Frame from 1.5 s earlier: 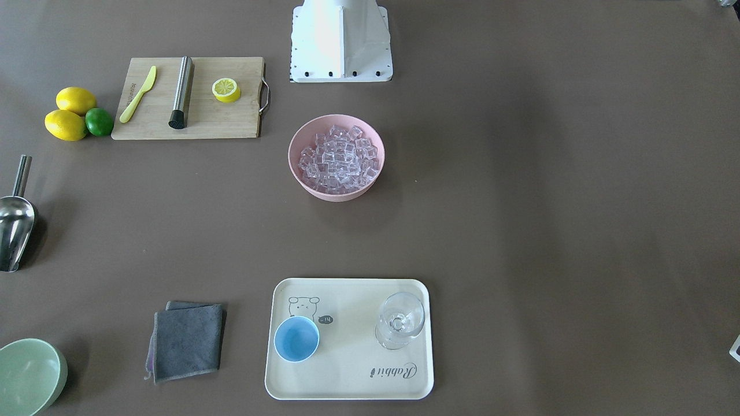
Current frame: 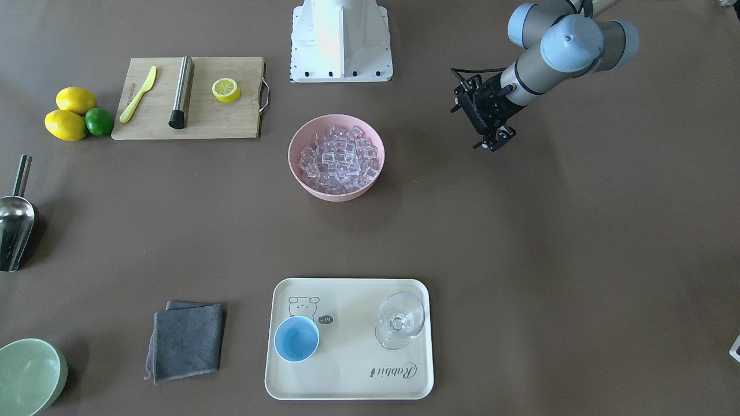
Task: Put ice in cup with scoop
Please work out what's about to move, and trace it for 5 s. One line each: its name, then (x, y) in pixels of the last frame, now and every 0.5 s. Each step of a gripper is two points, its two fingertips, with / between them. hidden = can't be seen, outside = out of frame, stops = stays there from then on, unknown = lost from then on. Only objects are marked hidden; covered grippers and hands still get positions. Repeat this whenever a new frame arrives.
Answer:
metal scoop: (14, 220) (14, 220) (14, 218) (15, 217) (15, 215) (26, 203) (40, 190) (82, 166) (125, 142) (164, 127) (195, 128)
robot's left gripper: (476, 146)/(455, 113) (439, 140)/(424, 107) (422, 142)/(410, 107) (416, 141)/(406, 106) (414, 155)/(404, 121) (409, 178)/(403, 146) (403, 195)/(400, 161) (391, 191)/(388, 157) (386, 190)/(384, 157) (379, 190)/(378, 157) (377, 189)/(375, 157)
robot's right gripper: outside (21, 175)/outside (37, 188)/outside (41, 190)/(10, 191) (36, 181)/(27, 181) (45, 161)/(35, 161) (59, 153)/(48, 157) (58, 144)/(48, 152) (74, 130)/(66, 139) (123, 107)/(119, 116) (130, 99)/(127, 108)

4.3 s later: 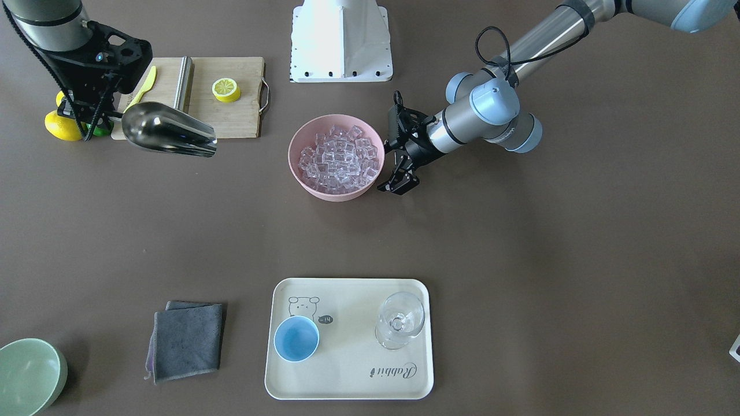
metal scoop: (153, 126) (184, 128) (215, 129) (245, 130) (251, 127) (258, 126) (268, 131) (278, 136) (288, 141) (295, 141) (302, 142)
robot's right gripper: (113, 118)/(108, 127) (126, 95)/(123, 104) (158, 115)/(156, 125) (206, 124)/(205, 134) (216, 119)/(215, 128) (217, 115)/(216, 125) (228, 121)/(227, 131) (239, 130)/(237, 139) (248, 130)/(247, 140) (257, 130)/(256, 139) (264, 133)/(263, 142)

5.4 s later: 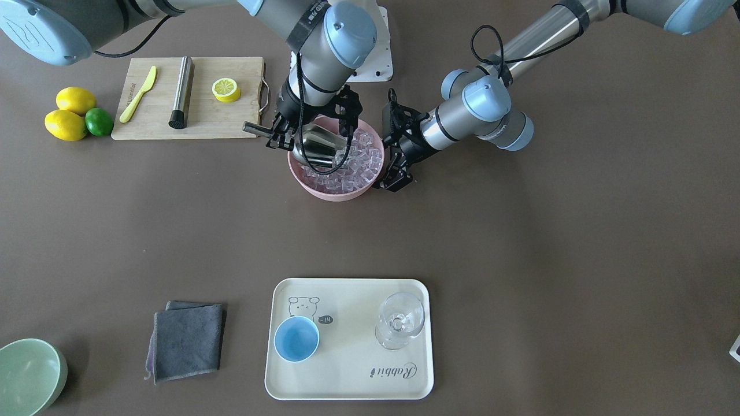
metal scoop: (308, 142) (298, 141) (306, 147) (316, 153) (317, 149) (314, 141) (303, 132) (285, 152) (268, 173) (254, 203) (247, 249)
clear ice cubes: (343, 161) (342, 159) (349, 162) (356, 167) (357, 161) (355, 152) (342, 140) (311, 158) (281, 177) (258, 205) (251, 249)
robot's left gripper: (376, 188)/(374, 156) (376, 188)/(374, 156) (376, 188)/(374, 156) (376, 188)/(374, 155) (375, 188)/(374, 155) (375, 188)/(374, 155) (375, 188)/(374, 155) (376, 187)/(374, 155) (378, 188)/(376, 156) (387, 187)/(384, 154) (402, 188)/(397, 155)
robot's right gripper: (272, 136)/(271, 145) (266, 136)/(265, 144) (272, 143)/(270, 151) (280, 151)/(278, 158) (283, 149)/(280, 157) (278, 139)/(276, 147) (271, 130)/(268, 137) (277, 125)/(271, 132) (254, 145)/(247, 151) (234, 171)/(225, 178) (228, 201)/(217, 207)

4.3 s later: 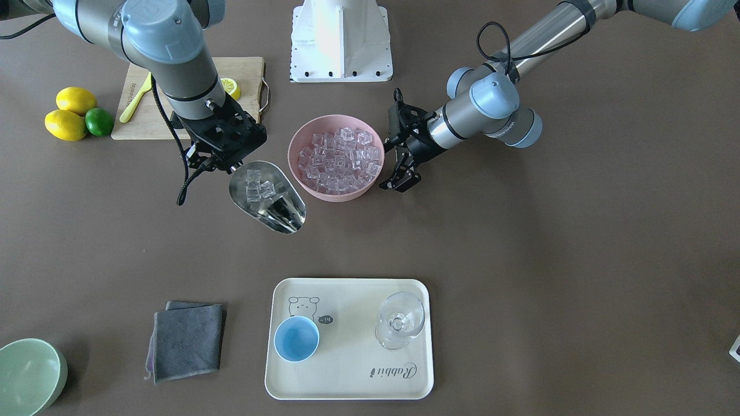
metal scoop: (257, 186) (250, 232) (252, 271) (267, 290) (275, 294) hidden hidden hidden (190, 286) (134, 256) (78, 225)
clear ice cubes: (261, 188) (253, 233) (253, 266) (260, 275) hidden (302, 346) stops
robot's left gripper: (383, 189)/(380, 156) (397, 185)/(393, 152) (408, 192)/(402, 158) (409, 192)/(403, 159) (408, 191)/(402, 158) (407, 191)/(401, 157) (406, 190)/(401, 157) (406, 190)/(401, 157) (407, 188)/(401, 155) (415, 180)/(408, 147) (417, 177)/(411, 144)
robot's right gripper: (241, 162)/(232, 169) (229, 189)/(219, 195) (232, 218)/(221, 223) (242, 230)/(231, 236) (246, 230)/(234, 236) (238, 233)/(227, 239) (233, 235)/(221, 241) (219, 241)/(207, 248) (164, 222)/(151, 229) (92, 175)/(78, 180) (60, 155)/(46, 156)

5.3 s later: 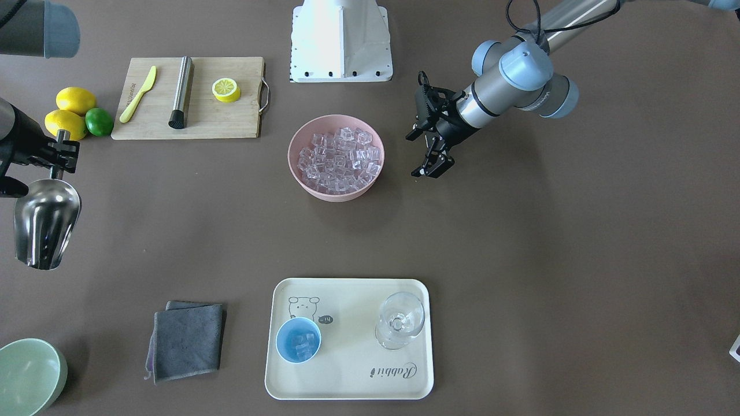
metal scoop: (49, 209) (73, 209) (97, 209) (120, 209) stops
robot's left gripper: (416, 176)/(410, 143) (413, 174)/(407, 142) (413, 174)/(407, 142) (412, 174)/(407, 141) (412, 174)/(407, 141) (412, 174)/(406, 141) (418, 174)/(411, 141) (474, 167)/(461, 134) (603, 174)/(571, 145) (706, 159)/(667, 141) outside/(719, 125)
robot's right gripper: (74, 167)/(62, 167) (123, 174)/(113, 174) (134, 174)/(124, 174) (142, 177)/(120, 177) (139, 180)/(94, 180) (56, 185)/(2, 188) outside outside outside outside outside

